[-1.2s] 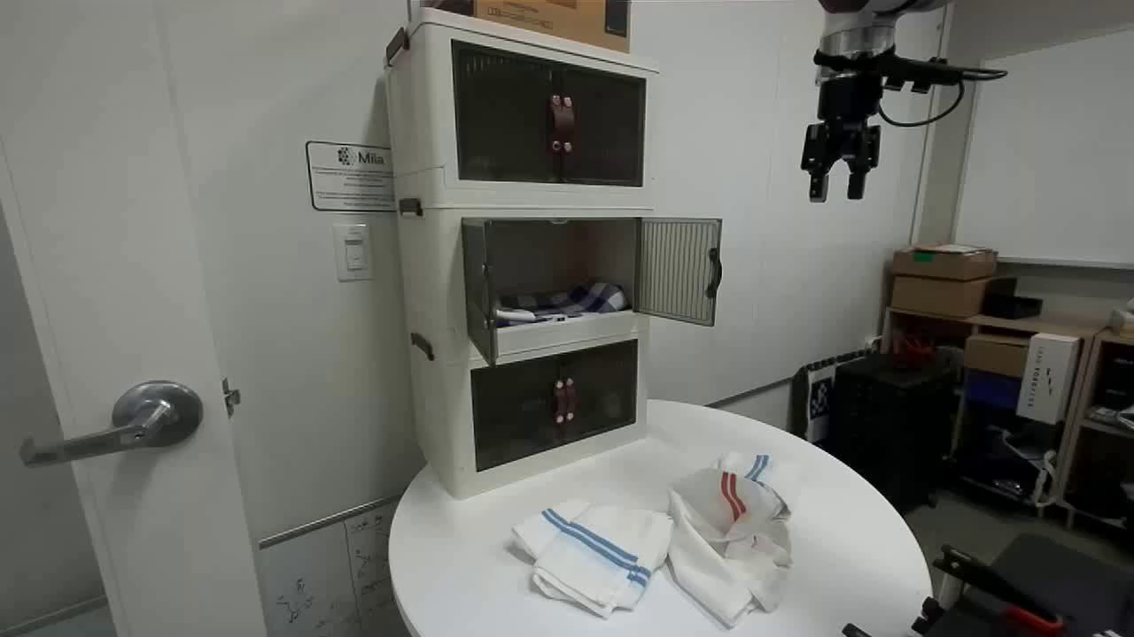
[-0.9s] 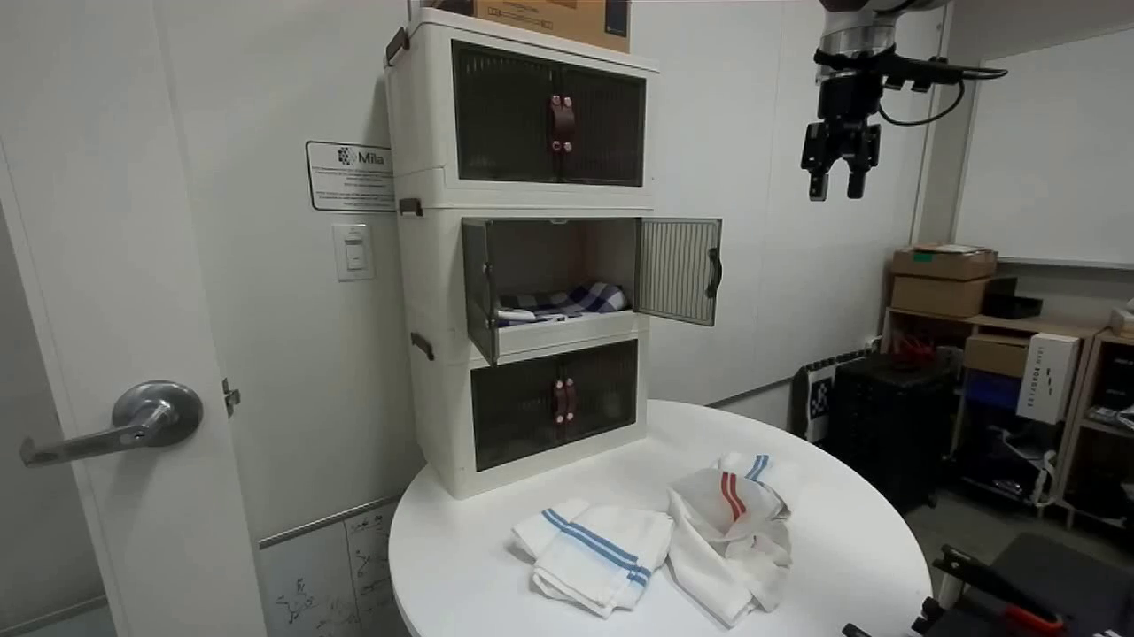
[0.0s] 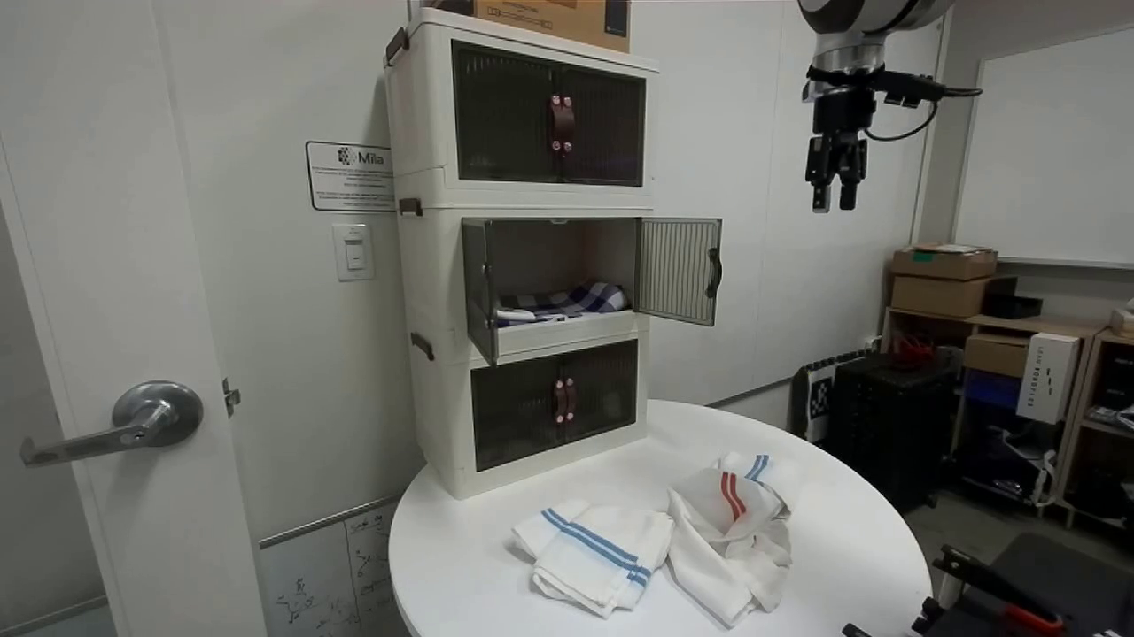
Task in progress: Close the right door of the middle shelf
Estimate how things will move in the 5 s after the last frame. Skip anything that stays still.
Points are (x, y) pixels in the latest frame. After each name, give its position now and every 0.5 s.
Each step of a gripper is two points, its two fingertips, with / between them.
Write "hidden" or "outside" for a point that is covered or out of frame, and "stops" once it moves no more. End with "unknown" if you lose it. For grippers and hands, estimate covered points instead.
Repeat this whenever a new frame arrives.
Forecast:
translucent ribbed cabinet door: (679, 271) (679, 271) (679, 271) (679, 271) (678, 271) (676, 271) (667, 271) (655, 273) (645, 273) (636, 273) (634, 273)
gripper: (845, 209)/(820, 213) (810, 217)/(800, 213) (760, 213)/(755, 208) (734, 219)/(730, 217) (723, 228)/(719, 228) (709, 227)/(706, 226) (696, 228)/(696, 223) (676, 229)/(680, 223) (661, 240)/(673, 234) (646, 245)/(653, 244) (642, 243)/(631, 245)

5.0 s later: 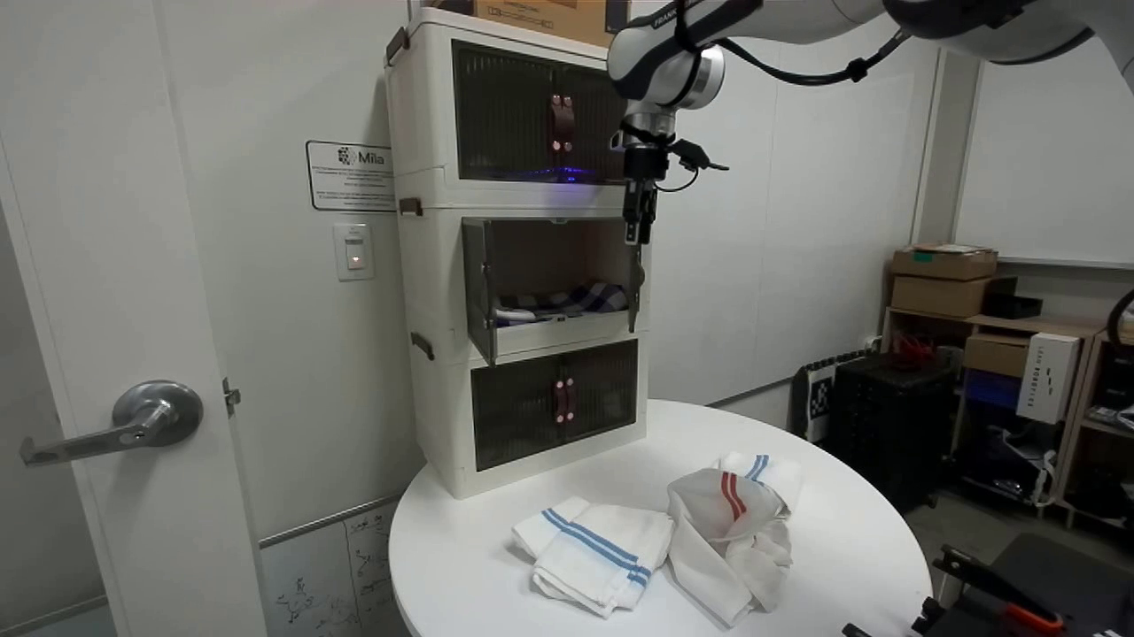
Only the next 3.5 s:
translucent ribbed cabinet door: (634, 273) (629, 273) (618, 271) (603, 268) stops
gripper: (642, 243)/(631, 245) (638, 245)/(623, 246) (620, 246)/(605, 248) (592, 245)/(571, 251) (588, 247)/(561, 255) (623, 282)/(598, 293) (711, 244)/(686, 251) (772, 223)/(744, 224)

